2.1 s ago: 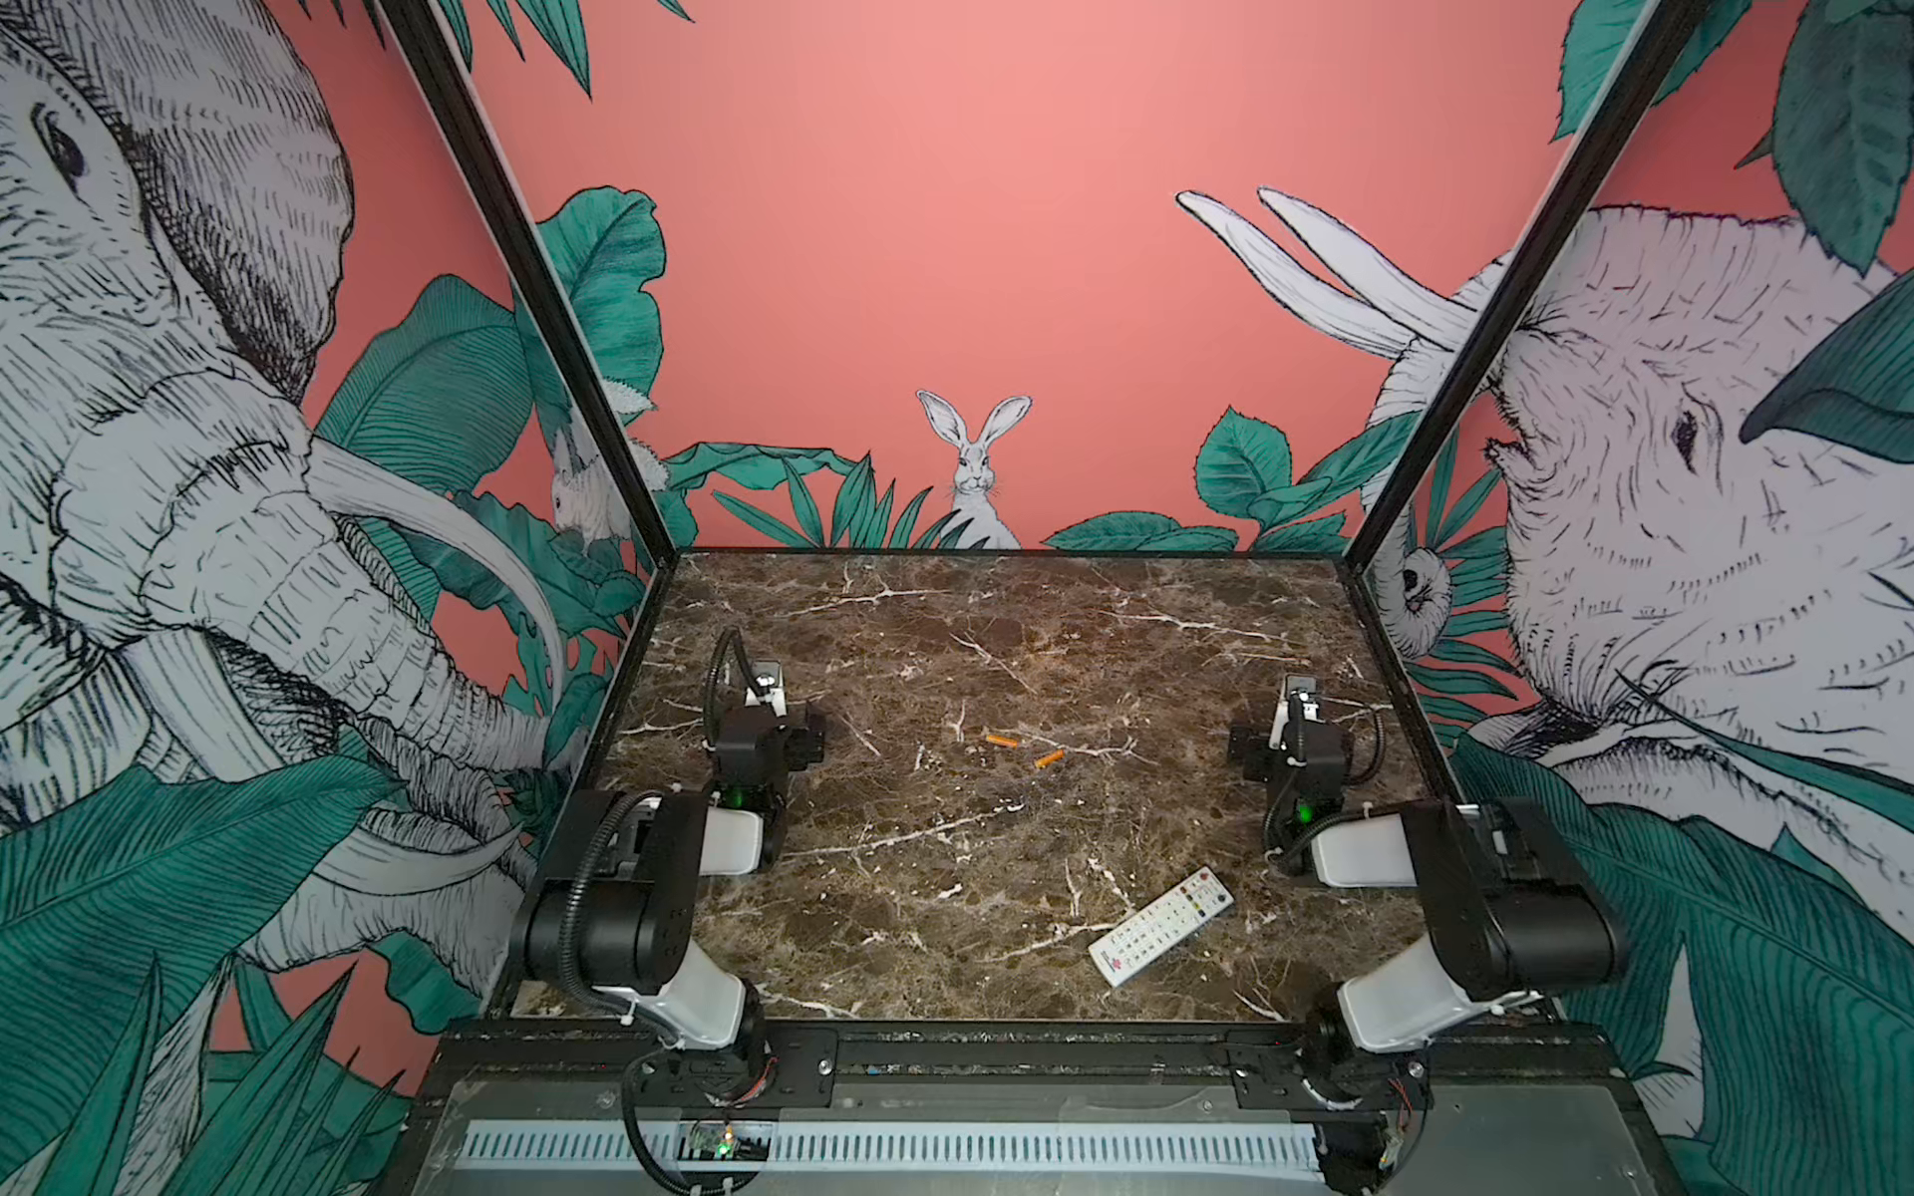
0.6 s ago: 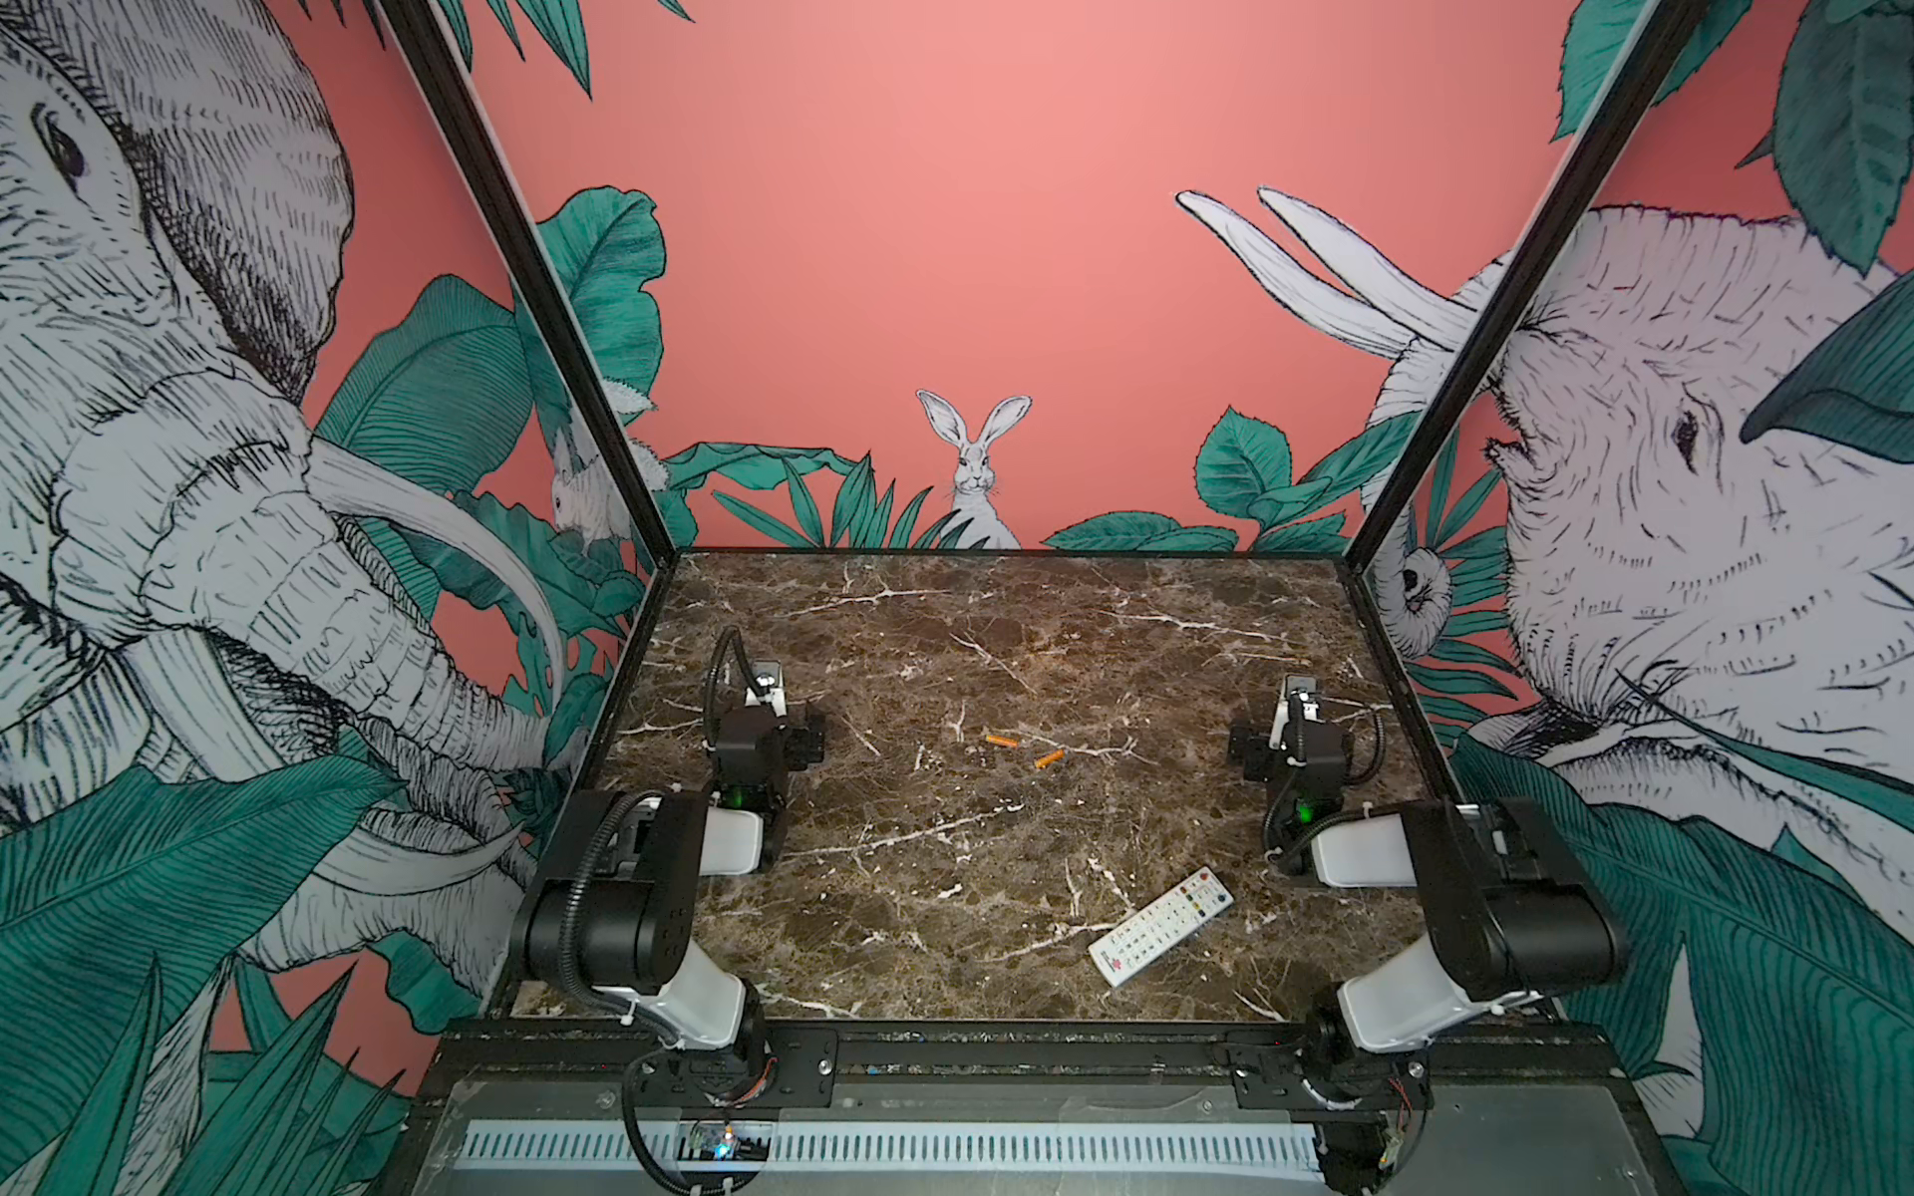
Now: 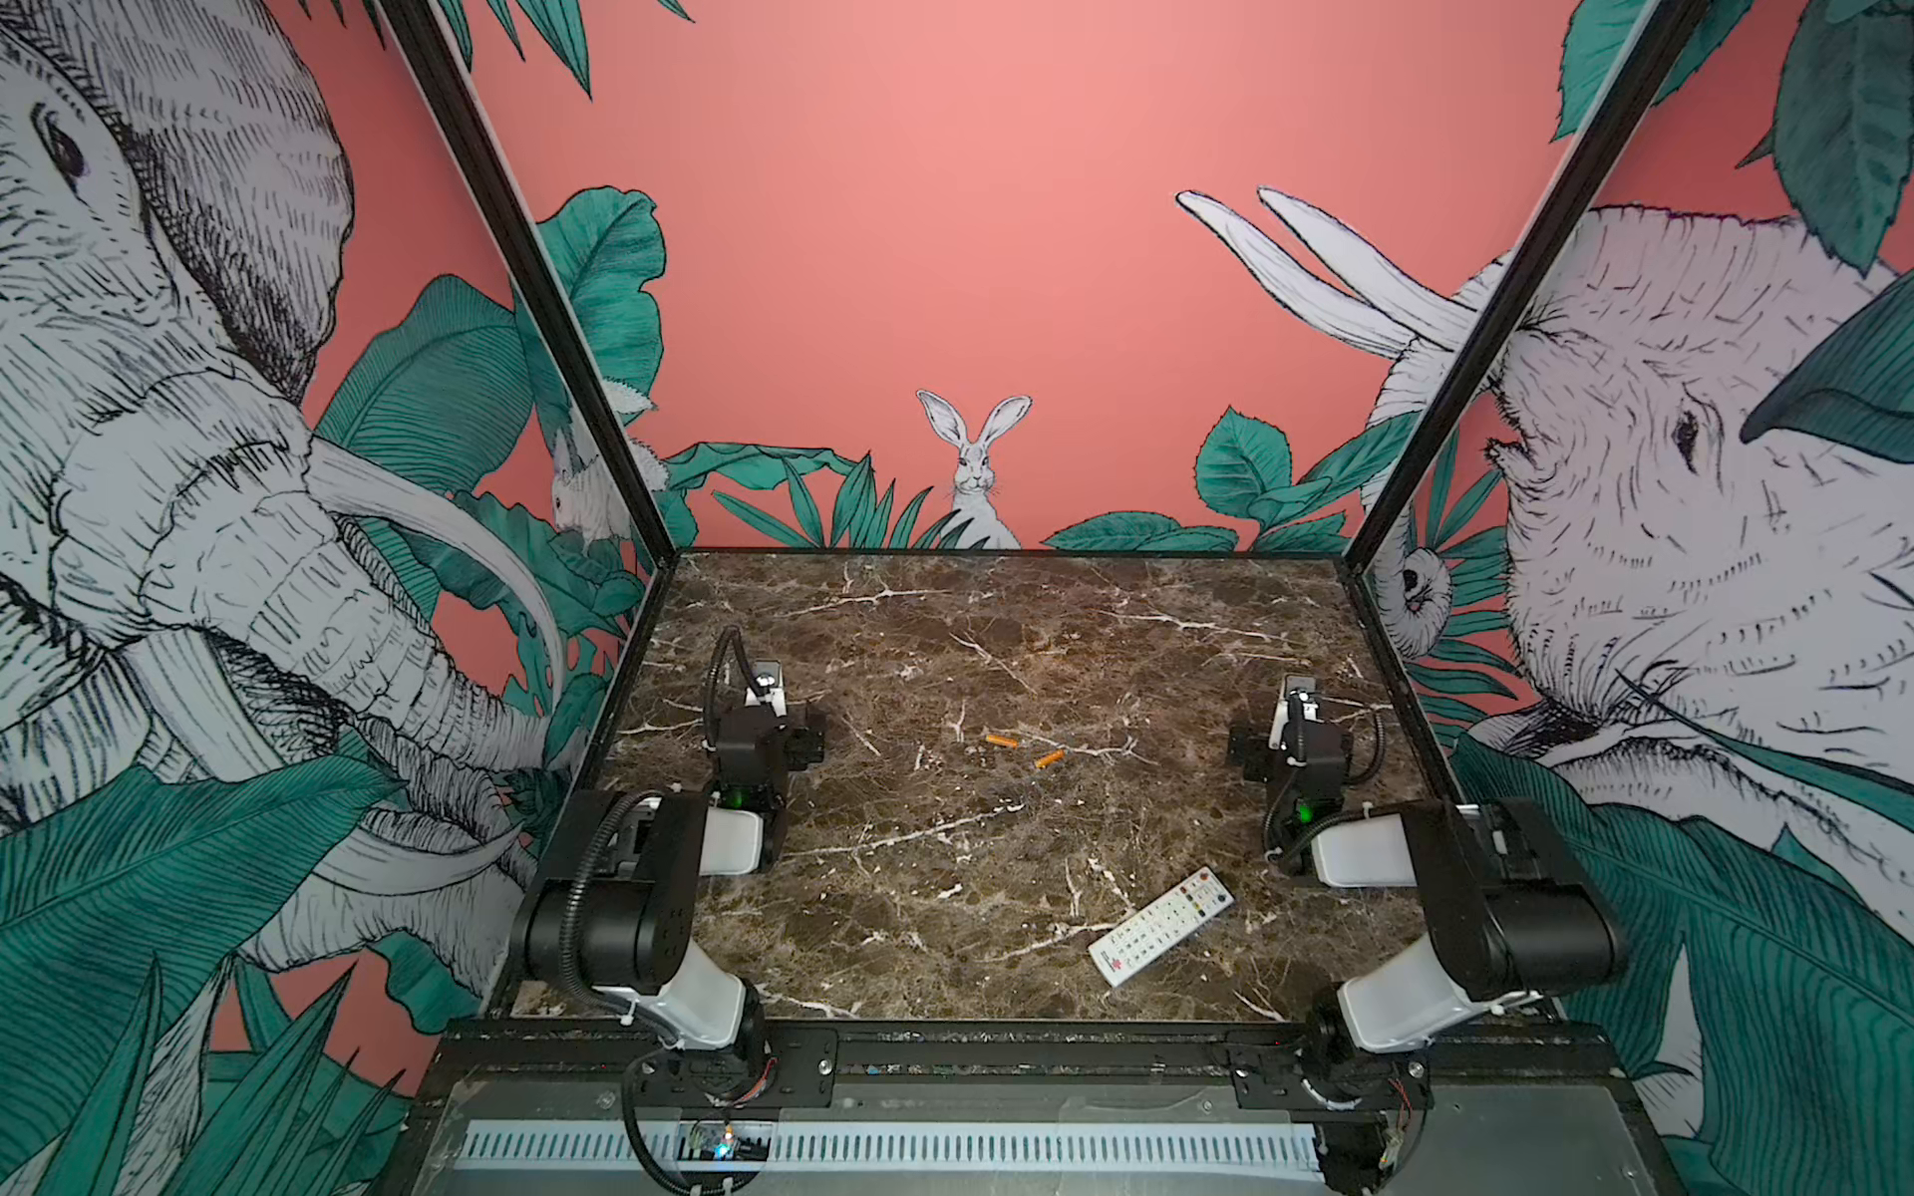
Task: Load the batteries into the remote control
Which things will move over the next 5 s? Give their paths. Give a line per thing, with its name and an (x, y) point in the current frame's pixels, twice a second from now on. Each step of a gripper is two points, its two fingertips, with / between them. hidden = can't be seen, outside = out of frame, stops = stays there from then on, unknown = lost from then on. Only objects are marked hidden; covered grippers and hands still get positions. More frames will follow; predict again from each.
white remote control: (1160, 927) (1160, 927) (1160, 927) (1160, 927) (1160, 927) (1160, 927) (1160, 927) (1160, 927) (1159, 926) (1151, 917) (1098, 865)
robot's left gripper: (733, 706)/(804, 706) (735, 686)/(809, 690) (863, 683)/(932, 697) (1033, 786)/(1093, 838) (1125, 849)/(1177, 911) (1161, 870)/(1203, 925) (1171, 879)/(1207, 927) (1170, 882)/(1203, 925) (1170, 890)/(1196, 925) (1166, 887)/(1192, 920) (1115, 825)/(1146, 851)
robot's right gripper: (1247, 714)/(1320, 724) (1262, 697)/(1340, 712) (1256, 712)/(1331, 735) (1222, 753)/(1291, 771) (1258, 759)/(1324, 788) (1299, 764)/(1355, 807) (1301, 765)/(1355, 809) (1302, 766)/(1355, 811) (1302, 766)/(1356, 811) (1302, 768)/(1355, 814) (1290, 758)/(1334, 801)

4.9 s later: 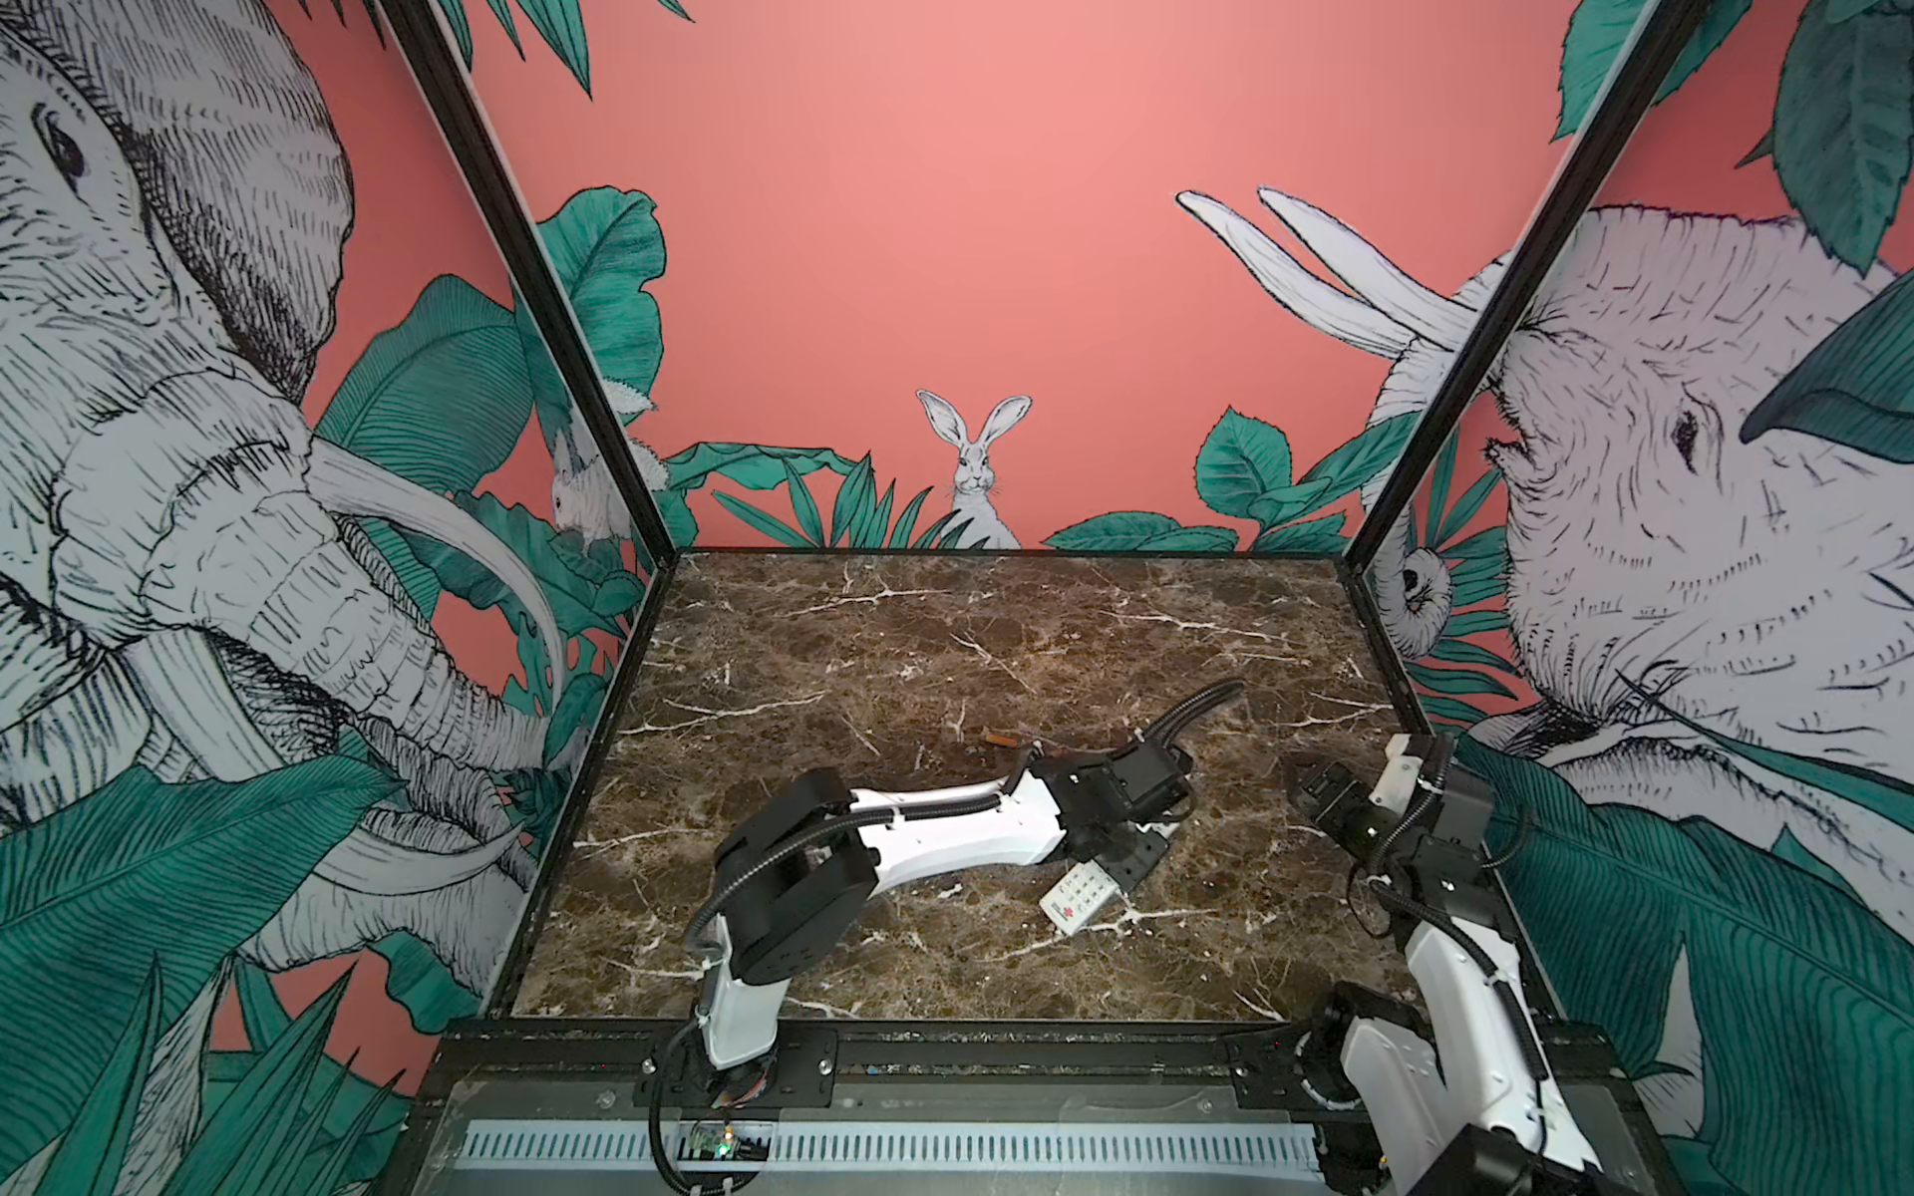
white remote control: (1106, 873) (1044, 816) (984, 762) (997, 765) (1018, 763) (1030, 765) (1034, 763) (1035, 760) (1036, 759) (1045, 748) (1053, 733)
robot's left gripper: (1120, 831)/(1150, 858) (1051, 775)/(1084, 797) (988, 724)/(1022, 739) (997, 724)/(1026, 738) (1026, 720)/(1047, 739) (1042, 723)/(1056, 745) (1047, 721)/(1058, 746) (1046, 718)/(1057, 744) (1047, 715)/(1057, 742) (1019, 700)/(1053, 748) (987, 680)/(1036, 721)
robot's right gripper: (1292, 762)/(1340, 805) (1233, 740)/(1270, 771) (1143, 742)/(1171, 741) (1050, 809)/(1062, 769) (1028, 830)/(1027, 769) (1013, 844)/(1009, 780) (1007, 851)/(999, 791) (1006, 846)/(1000, 804) (1006, 840)/(1001, 803) (1005, 824)/(1007, 791) (1016, 789)/(1036, 765)

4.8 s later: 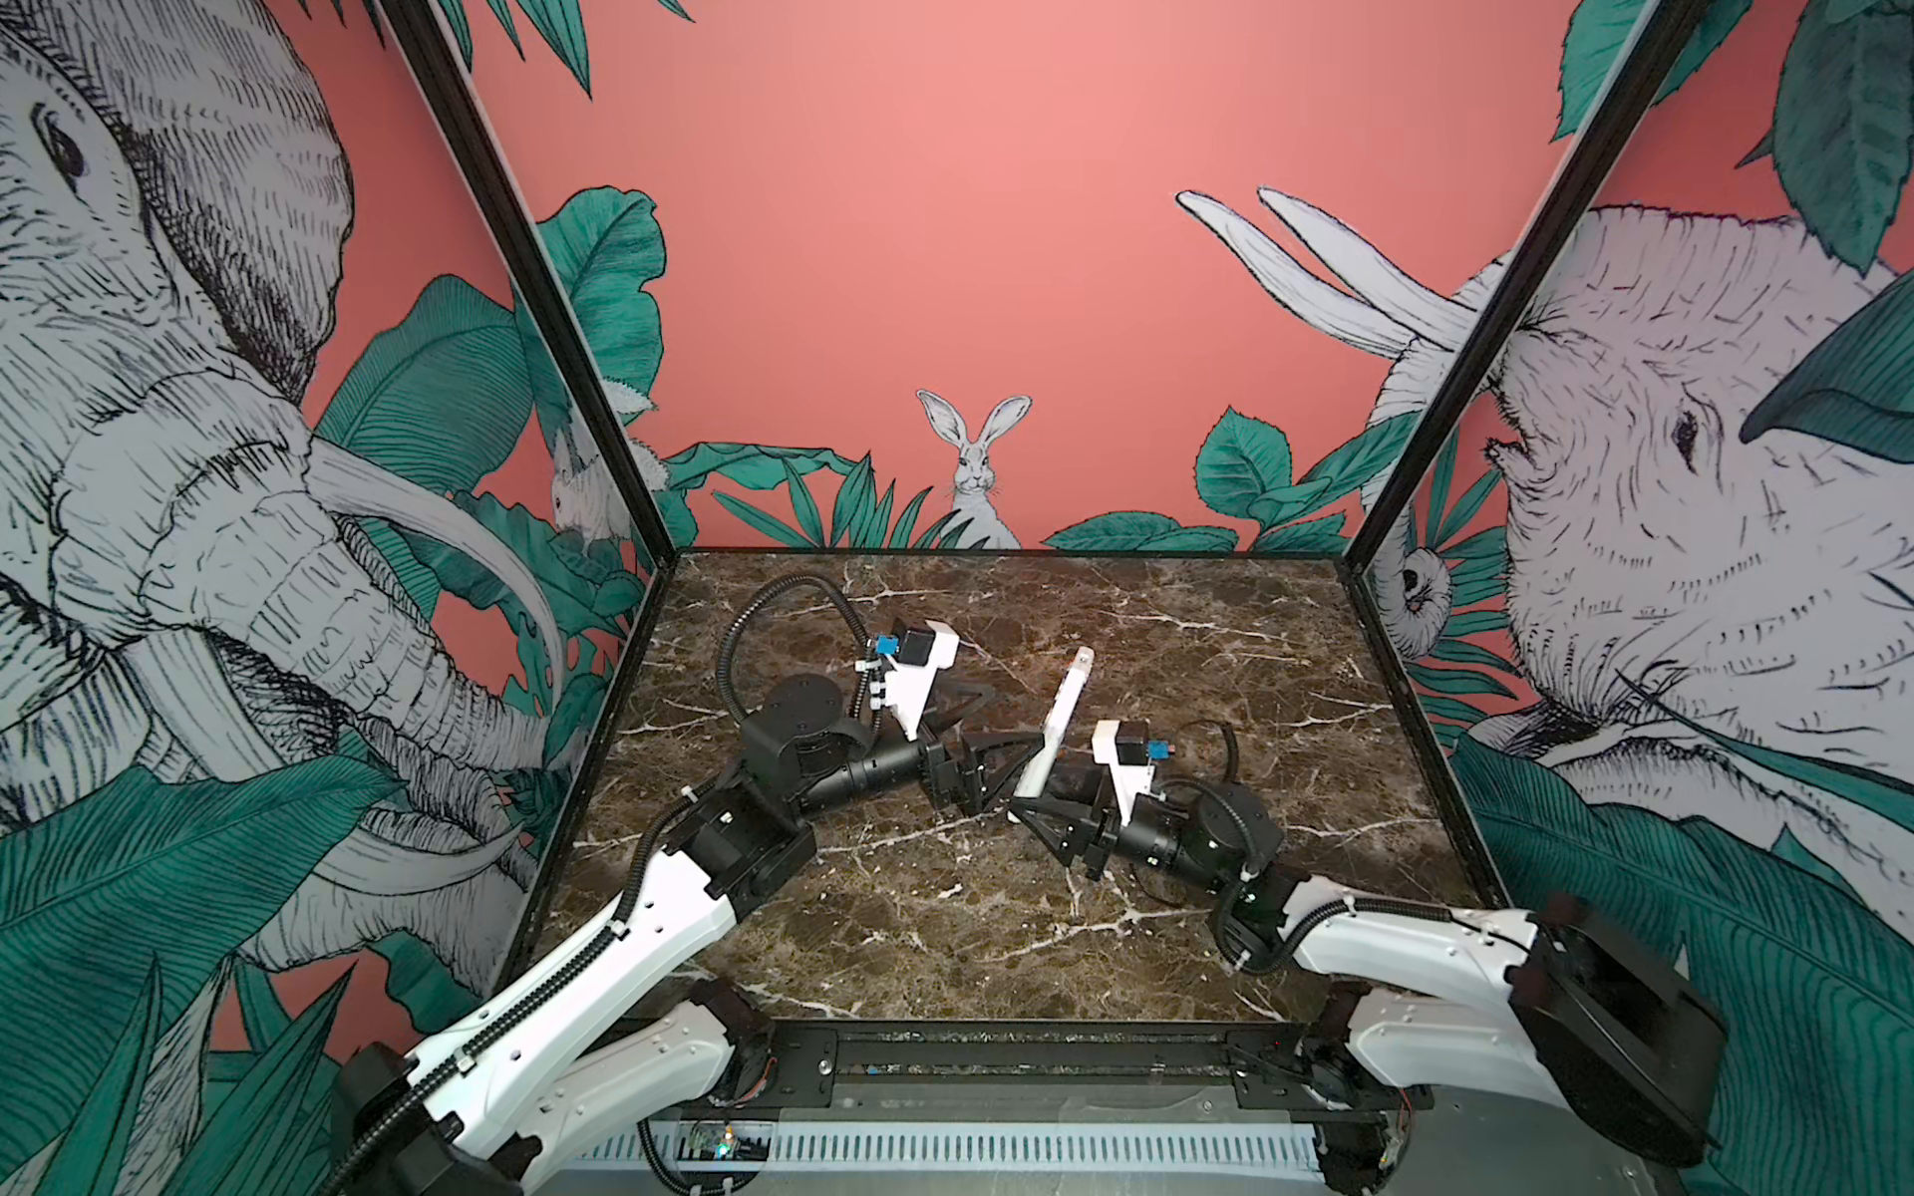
white remote control: (1053, 736) (1054, 731) (1056, 727) (1058, 727) (1057, 729) (1054, 728) (1050, 729) (993, 730) (963, 738) (952, 751) (948, 760)
robot's left gripper: (995, 691)/(1039, 738) (1007, 681)/(1055, 717) (1026, 669)/(1069, 693) (1051, 669)/(1083, 684) (1059, 671)/(1082, 681) (1067, 678)/(1079, 683) (1067, 683)/(1077, 688) (1006, 675)/(1016, 678) (957, 700)/(965, 701) stops
robot's right gripper: (1013, 803)/(1025, 775) (1024, 782)/(1047, 762) (1028, 783)/(1054, 764) (1031, 780)/(1058, 762) (1033, 786)/(1059, 768) (1030, 783)/(1057, 765) (1023, 790)/(1054, 768) (996, 831)/(1033, 771) (979, 860)/(1003, 777) (957, 840)/(976, 754) (966, 873)/(977, 780)

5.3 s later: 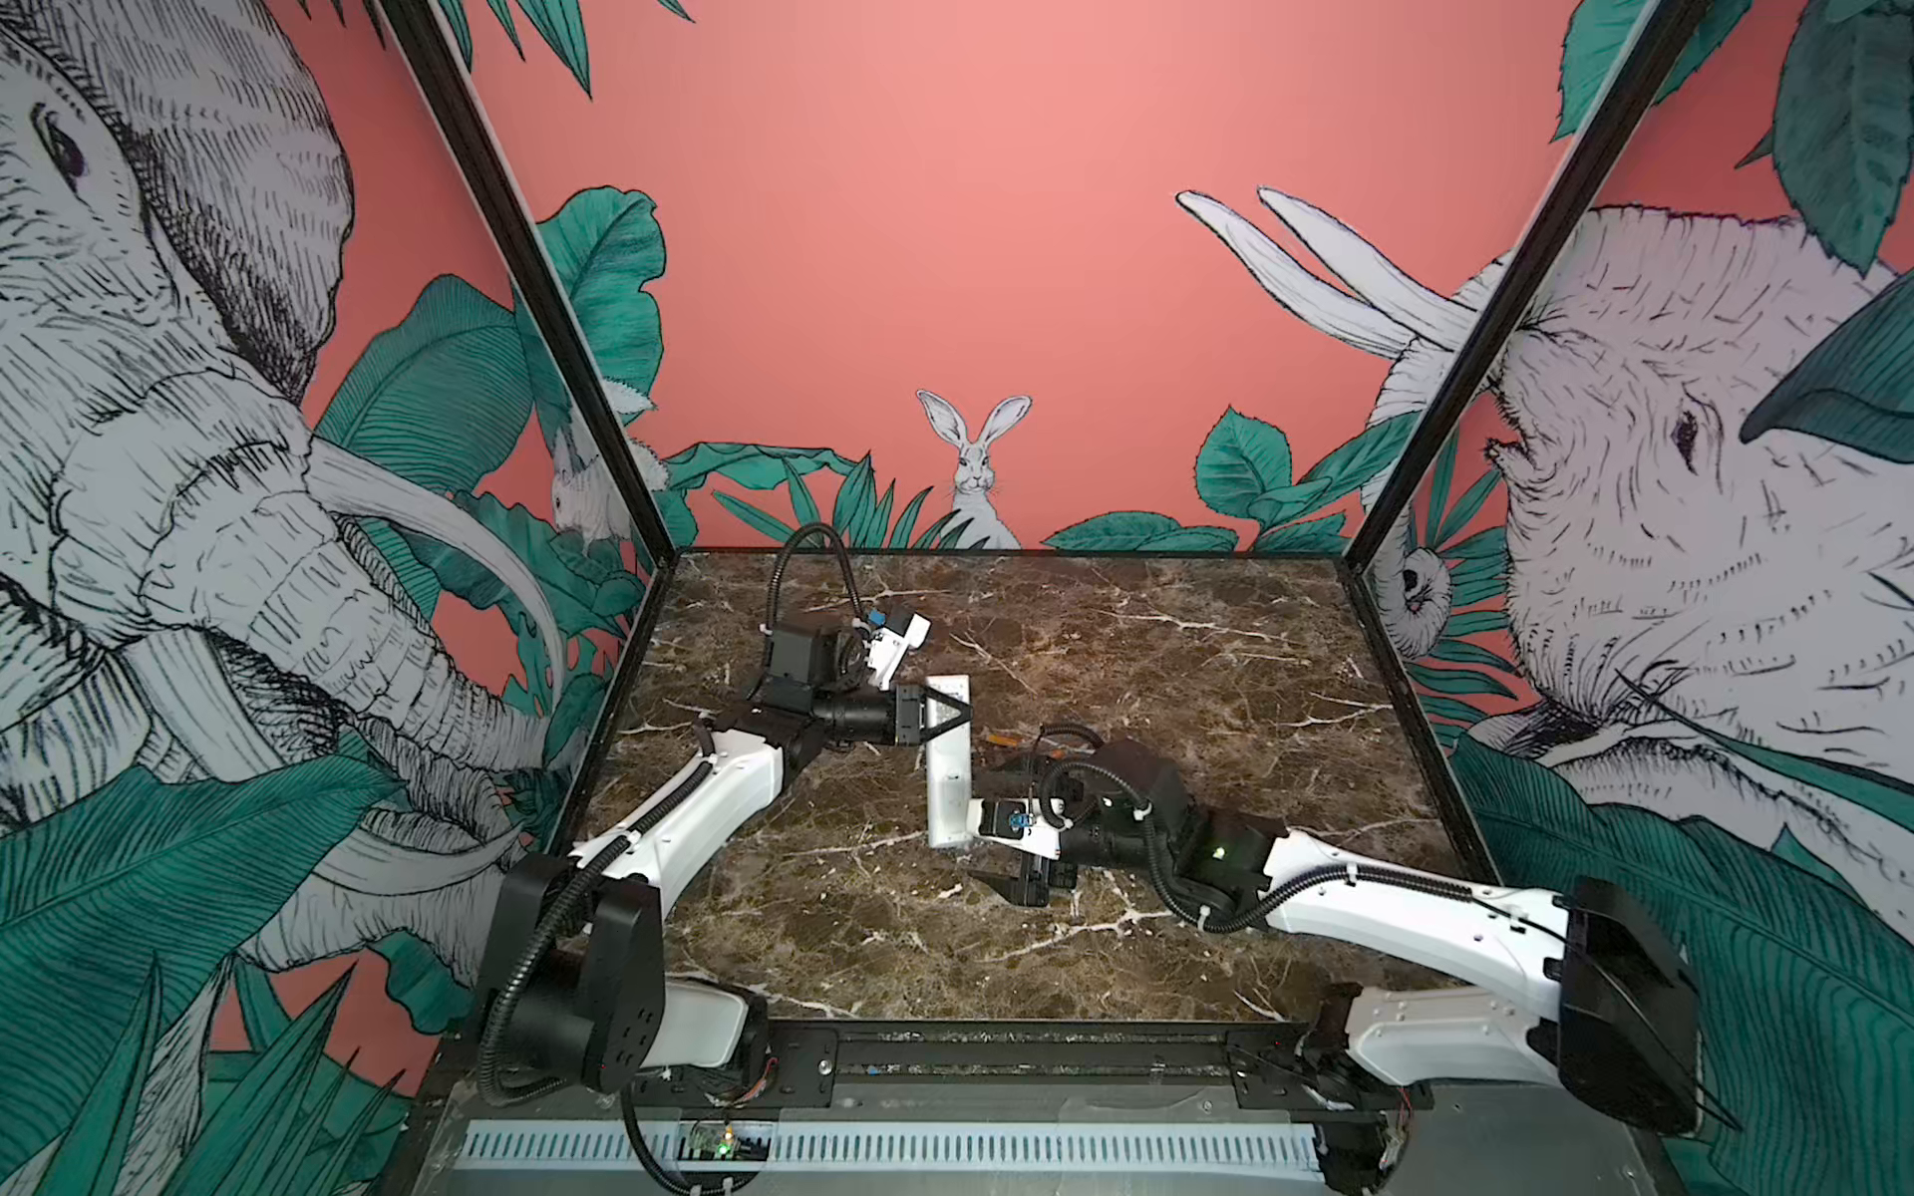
robot's right gripper: (970, 874)/(980, 784) (967, 884)/(976, 799) (963, 888)/(970, 803) (956, 880)/(966, 796) (951, 884)/(960, 801) (946, 881)/(953, 802) (946, 878)/(952, 806) (949, 888)/(952, 822) (951, 884)/(958, 802) stops

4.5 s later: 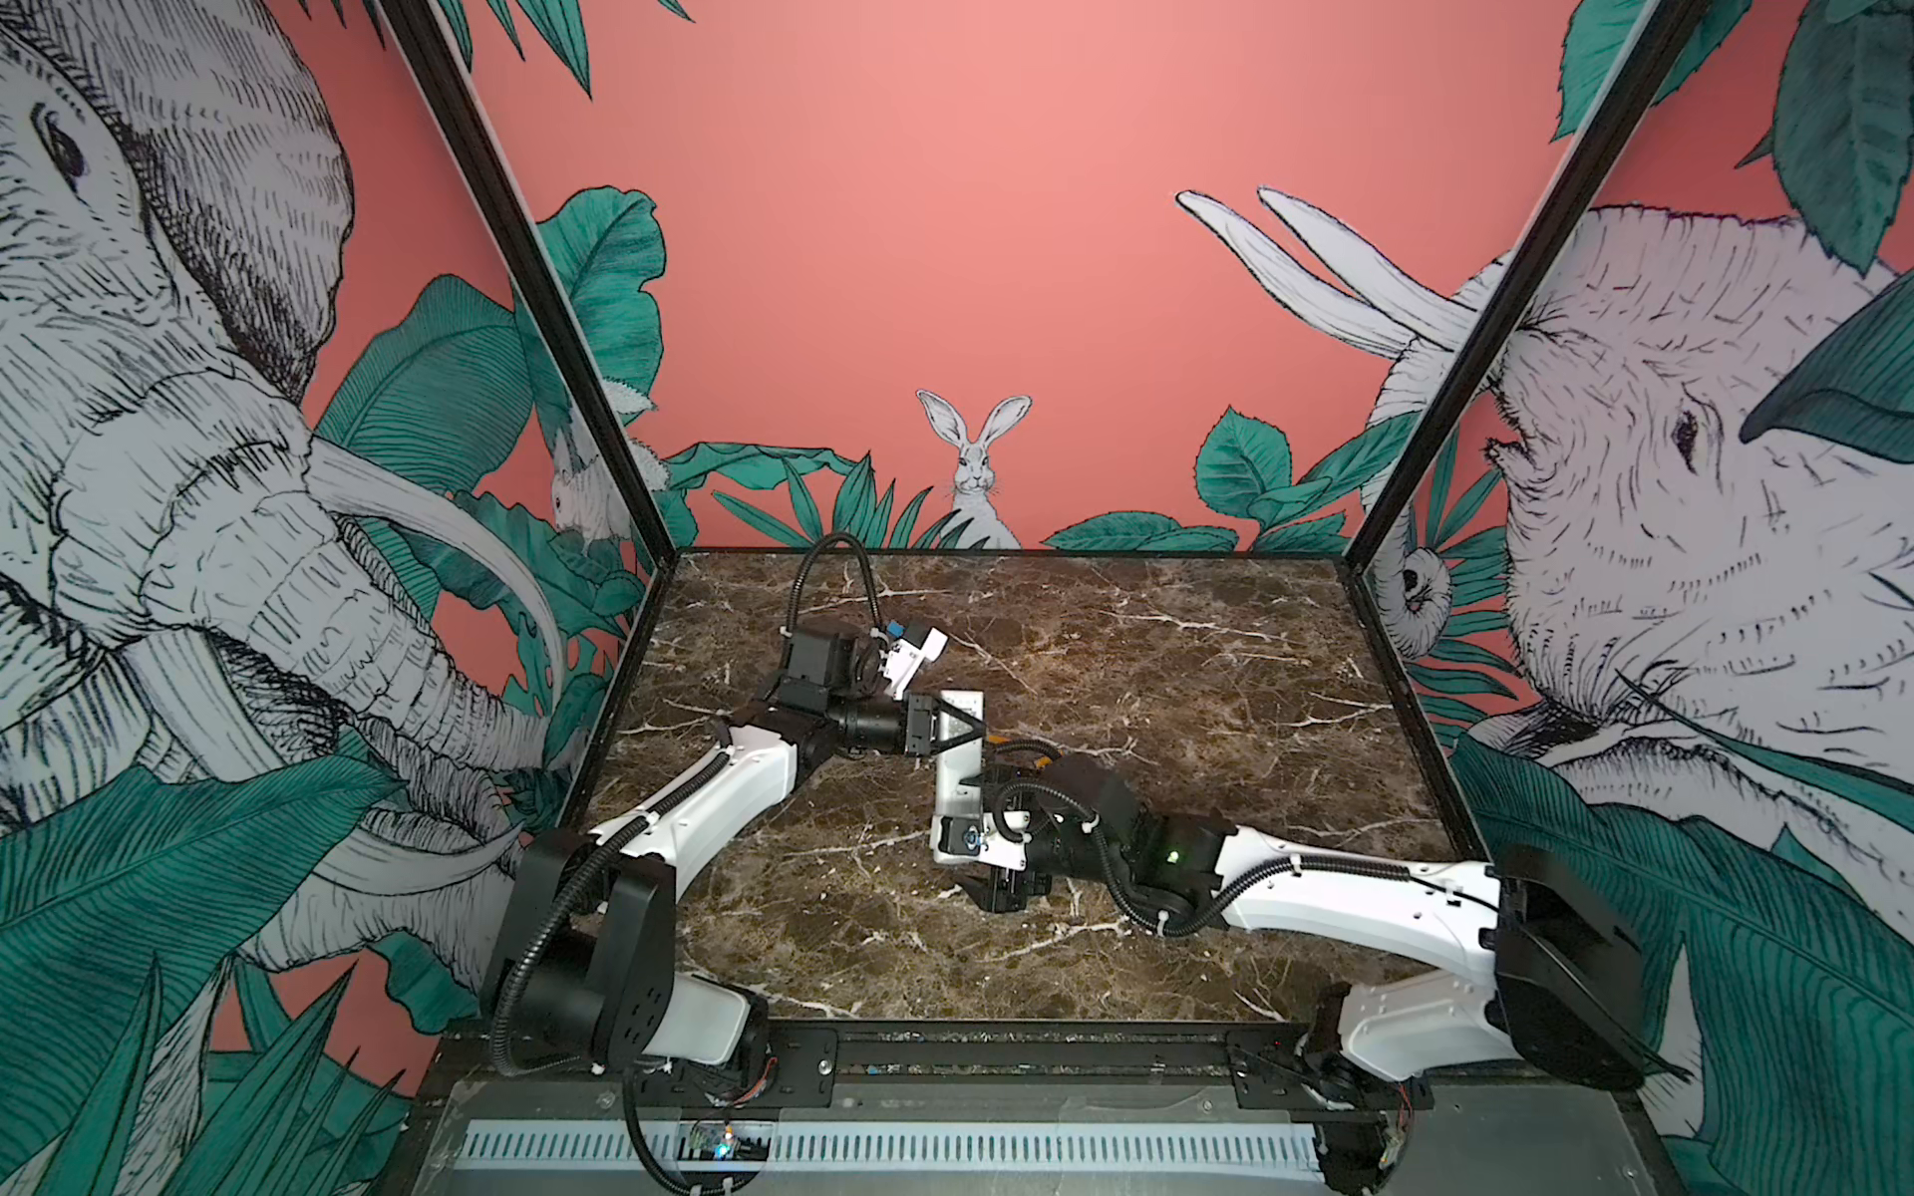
white remote control: (957, 777) (953, 779) (951, 784) (952, 793) (954, 795) (954, 795) (954, 792) (954, 786) (953, 794) (943, 816) (925, 794)
robot's left gripper: (979, 732)/(983, 731) (977, 732)/(982, 732) (974, 739)/(979, 738) (973, 745)/(979, 745) (974, 747)/(979, 747) (974, 747)/(979, 747) (975, 744)/(980, 743) (975, 740)/(980, 740) (976, 739)/(982, 739) (955, 759)/(962, 758) (925, 748)/(934, 746)
robot's right gripper: (952, 877)/(961, 791) (949, 879)/(957, 797) (948, 875)/(952, 806) (950, 867)/(953, 814) (951, 864)/(954, 816) (954, 863)/(957, 816) (955, 870)/(959, 811) (955, 878)/(960, 805) (959, 878)/(967, 797) (975, 832)/(1011, 755) (969, 840)/(1021, 794)

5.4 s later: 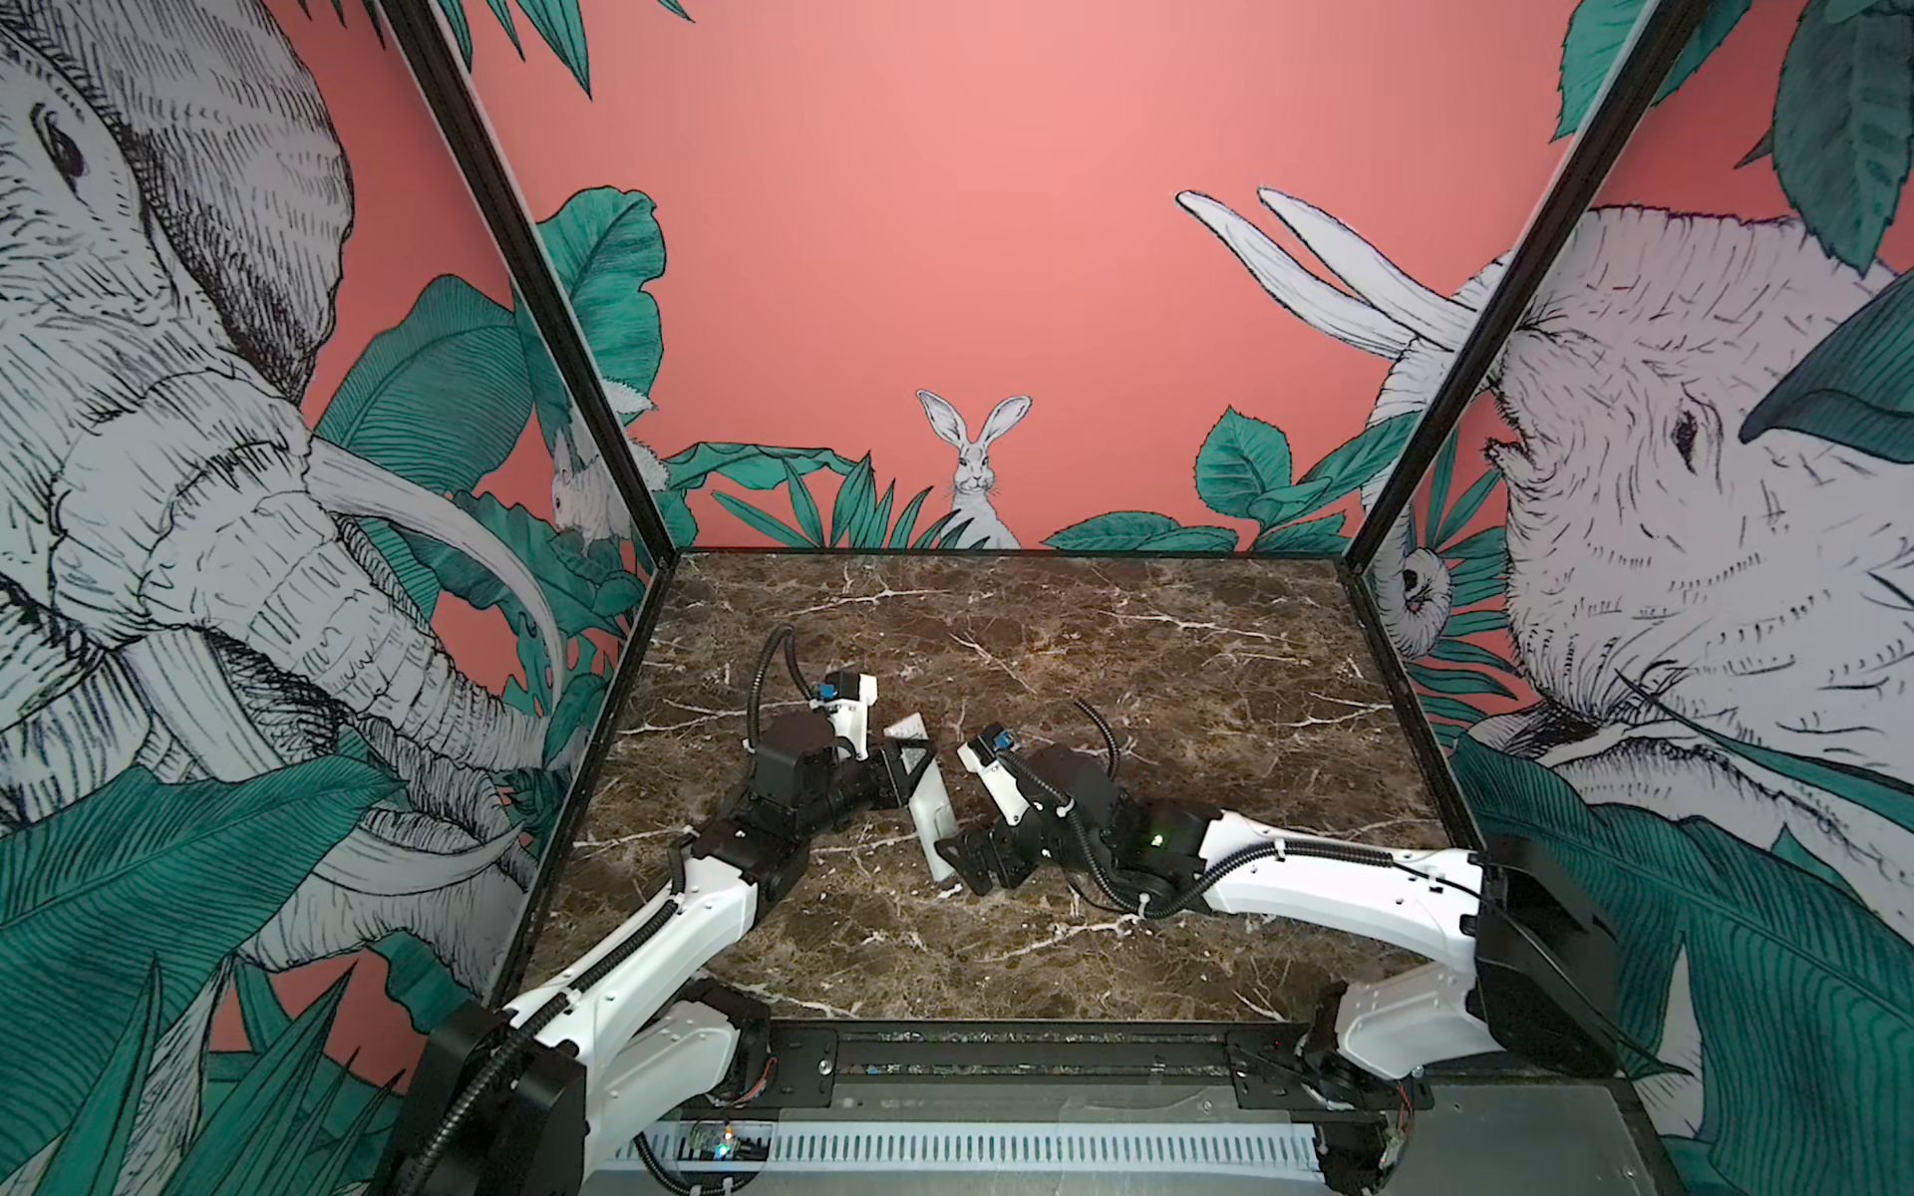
robot's right gripper: (938, 843)/(990, 805) (930, 834)/(969, 807) (933, 829)/(963, 810) (932, 825)/(954, 810) (935, 823)/(951, 812) (936, 822)/(950, 813) (935, 822)/(947, 814) (935, 817)/(946, 809) (957, 814)/(968, 806) (1056, 800)/(1069, 794) (1096, 820)/(1109, 816)

